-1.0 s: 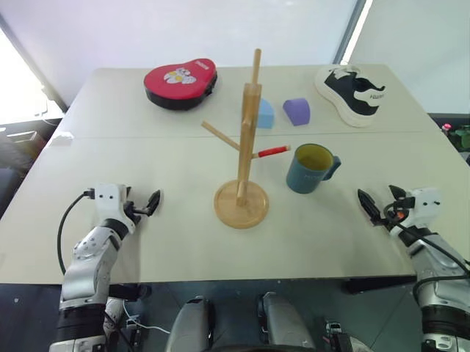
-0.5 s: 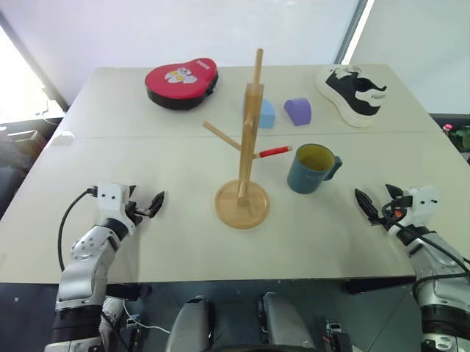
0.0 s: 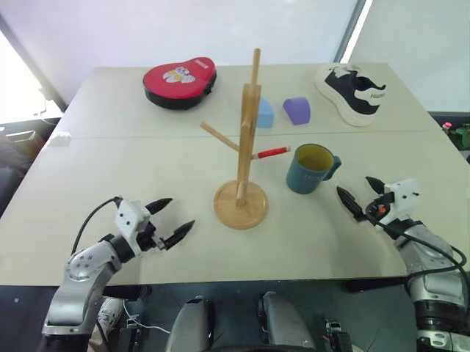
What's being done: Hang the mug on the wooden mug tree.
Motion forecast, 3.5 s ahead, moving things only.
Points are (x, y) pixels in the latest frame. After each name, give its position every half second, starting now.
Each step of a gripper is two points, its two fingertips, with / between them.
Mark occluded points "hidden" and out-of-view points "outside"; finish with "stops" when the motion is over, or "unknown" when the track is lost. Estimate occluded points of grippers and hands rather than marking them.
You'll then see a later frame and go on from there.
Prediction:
teal mug with olive interior: (312, 169) (312, 169) (312, 169) (313, 175) (301, 193) (287, 179) (280, 182) (273, 184)
left gripper: (173, 199)/(195, 220) (203, 208)/(222, 238) (206, 210)/(225, 241) (203, 212)/(222, 243) (207, 197)/(223, 230) (201, 188)/(219, 219) (198, 181)/(217, 213) (198, 175)/(217, 210)
right gripper: (337, 186)/(366, 177) (326, 177)/(353, 166) (321, 177)/(344, 163) (327, 168)/(331, 165) (313, 168)/(316, 162) (295, 149)/(292, 140) (286, 152)/(285, 135) (278, 154)/(280, 126)

